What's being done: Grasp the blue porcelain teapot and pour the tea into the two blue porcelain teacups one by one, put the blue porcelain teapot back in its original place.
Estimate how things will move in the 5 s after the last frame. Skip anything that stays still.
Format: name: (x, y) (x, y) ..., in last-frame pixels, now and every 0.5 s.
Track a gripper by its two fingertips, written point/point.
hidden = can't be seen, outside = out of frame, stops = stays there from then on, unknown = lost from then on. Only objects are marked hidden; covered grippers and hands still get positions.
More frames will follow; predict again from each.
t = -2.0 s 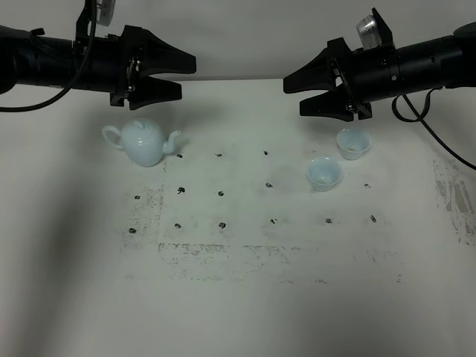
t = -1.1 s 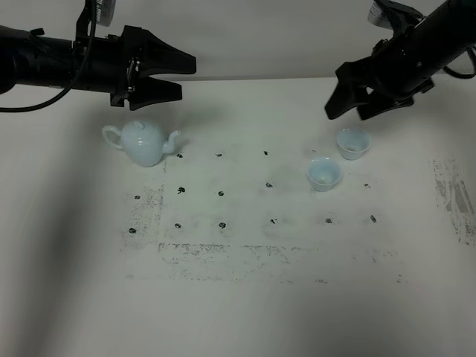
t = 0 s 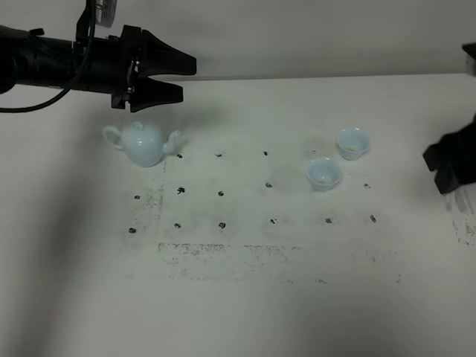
left gripper: (196, 66)/(183, 94) (196, 68)/(184, 96) (196, 68)/(184, 96) (193, 59)/(179, 85) (190, 50)/(174, 75) (142, 42)/(115, 60) (93, 63)/(54, 75) (83, 80)/(41, 89) (87, 87)/(46, 96) (92, 96)/(53, 105) (98, 106)/(62, 114)

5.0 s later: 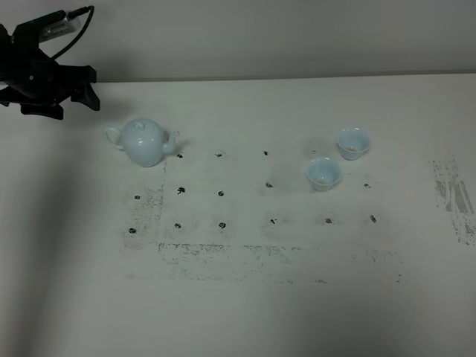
left gripper: (99, 106)/(62, 115) (107, 114)/(70, 121) (115, 122)/(78, 127) (116, 133)/(79, 139) (116, 146)/(78, 150) (102, 146)/(63, 147) (77, 138)/(36, 134) (80, 145)/(40, 141) (96, 149)/(58, 145) (104, 159)/(68, 156) (112, 169)/(77, 166)

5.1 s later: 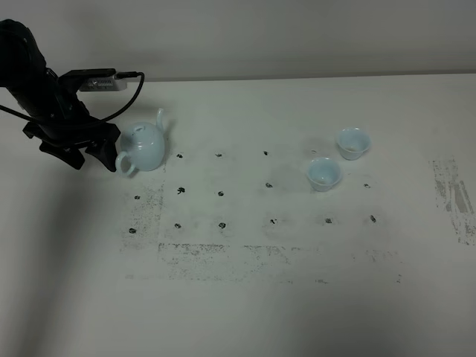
left gripper: (114, 171)/(79, 168) (114, 173)/(80, 170) (129, 165)/(93, 158) (145, 150)/(106, 135) (127, 138)/(87, 125) (124, 152)/(85, 142) (136, 162)/(100, 151) (142, 165)/(107, 152) (145, 171)/(112, 159) (142, 173)/(116, 164) (136, 172)/(117, 165)

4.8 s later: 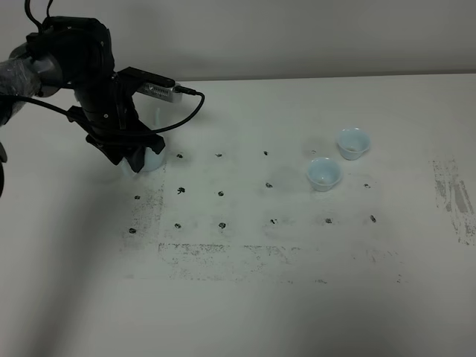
blue porcelain teapot: (142, 147) (142, 147) (143, 147) (143, 147) (144, 146) (144, 144) (147, 138) (167, 109) (193, 82) (226, 108) (246, 107)
left gripper: (137, 172)/(117, 164) (136, 172)/(118, 166) (134, 172)/(119, 167) (133, 172)/(120, 168) (130, 171)/(122, 168) (130, 167)/(122, 164) (130, 151)/(123, 147) (145, 120)/(138, 120) (166, 94)/(160, 96) (197, 114)/(193, 111) (218, 111)/(216, 107)

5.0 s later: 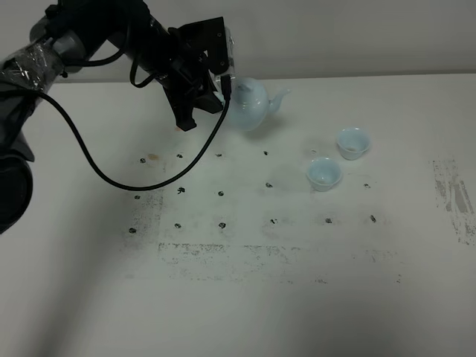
blue porcelain teapot: (247, 104) (284, 106) (301, 108) (303, 110) (305, 113) (311, 114) (313, 112) (315, 112) stops
left gripper: (219, 109)/(216, 105) (255, 109)/(253, 105) (272, 110)/(271, 106) (276, 112)/(274, 107) (279, 113)/(277, 109) (285, 113)/(284, 108) (288, 110)/(287, 106) (291, 109)/(289, 104) (294, 108)/(292, 104) (291, 104)/(289, 99) (295, 103)/(293, 99)

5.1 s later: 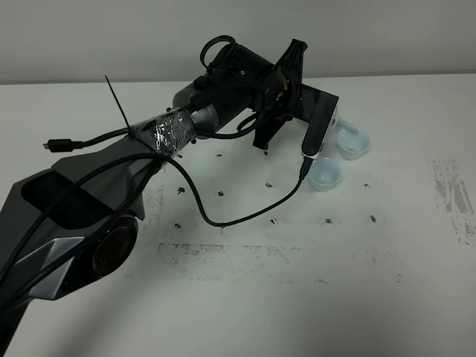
left gripper: (295, 103)/(294, 99) (297, 102)/(295, 97) (299, 99)/(298, 95) (306, 97)/(304, 92) (303, 95)/(302, 91) (303, 95)/(301, 91) (303, 95)/(301, 91) (303, 95)/(301, 91) (301, 96)/(300, 92) (300, 98)/(298, 94) (299, 104)/(297, 100)

